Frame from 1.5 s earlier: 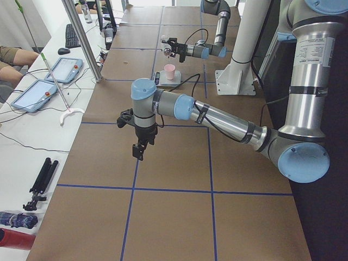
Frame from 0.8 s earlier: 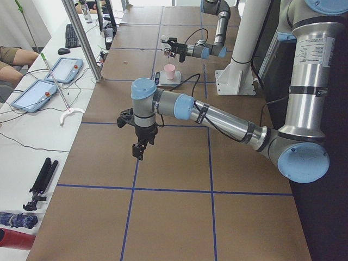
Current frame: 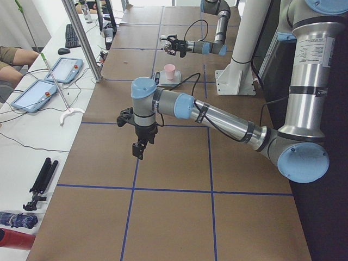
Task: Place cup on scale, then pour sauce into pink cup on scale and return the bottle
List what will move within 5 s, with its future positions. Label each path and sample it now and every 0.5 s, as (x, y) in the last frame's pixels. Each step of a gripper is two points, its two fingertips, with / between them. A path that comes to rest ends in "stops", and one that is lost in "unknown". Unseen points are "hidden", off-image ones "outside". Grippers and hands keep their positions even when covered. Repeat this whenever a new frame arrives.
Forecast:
clear glass sauce bottle: (166, 46) (166, 45) (166, 44) (166, 42) (167, 39) (168, 37) (169, 38) stops
robot's right gripper: (164, 50)/(164, 42) (164, 52)/(164, 43) (164, 53)/(163, 44) (164, 51)/(163, 42) (166, 47)/(165, 40) (167, 44)/(166, 38) (169, 41)/(168, 36) (169, 41)/(169, 37) stops

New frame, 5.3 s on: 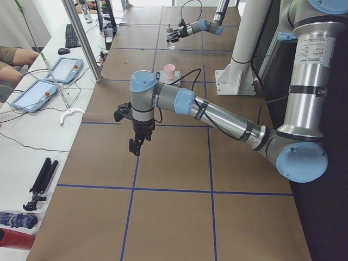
robot's right gripper: (169, 43)/(170, 39) (169, 44)/(170, 39) (169, 44)/(170, 39) (169, 44)/(170, 39) (170, 44)/(171, 38) (170, 44)/(171, 38) (172, 44)/(173, 38) (176, 42)/(176, 36) (181, 40)/(180, 34) (183, 33)/(182, 27) (181, 29)/(180, 22)

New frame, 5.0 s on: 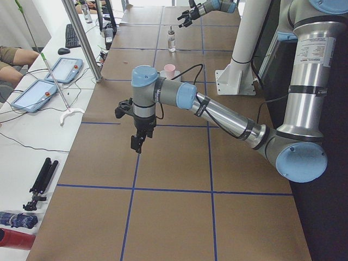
robot's left gripper: (139, 152)/(150, 138) (139, 151)/(150, 137) (139, 151)/(150, 137) (139, 152)/(150, 138) (140, 156)/(151, 141) (143, 172)/(154, 156) (144, 185)/(156, 168) (148, 200)/(160, 182) (151, 205)/(161, 187) stops
robot's right gripper: (181, 29)/(180, 22) (175, 22)/(174, 15) (170, 13)/(169, 7) (167, 2)/outside (167, 2)/outside (173, 6)/(173, 3) (176, 3)/outside (178, 4)/outside (179, 7)/(177, 2) stops

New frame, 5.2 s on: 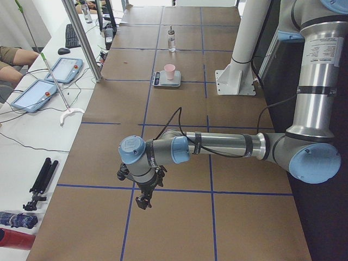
robot's left gripper: (150, 205)/(161, 187) (149, 205)/(160, 186) (144, 204)/(154, 185) (145, 199)/(151, 179) (145, 199)/(150, 179) (145, 199)/(150, 179) (145, 199)/(150, 179) (145, 199)/(150, 179) (145, 199)/(150, 179) (145, 199)/(150, 178) (145, 203)/(150, 182)

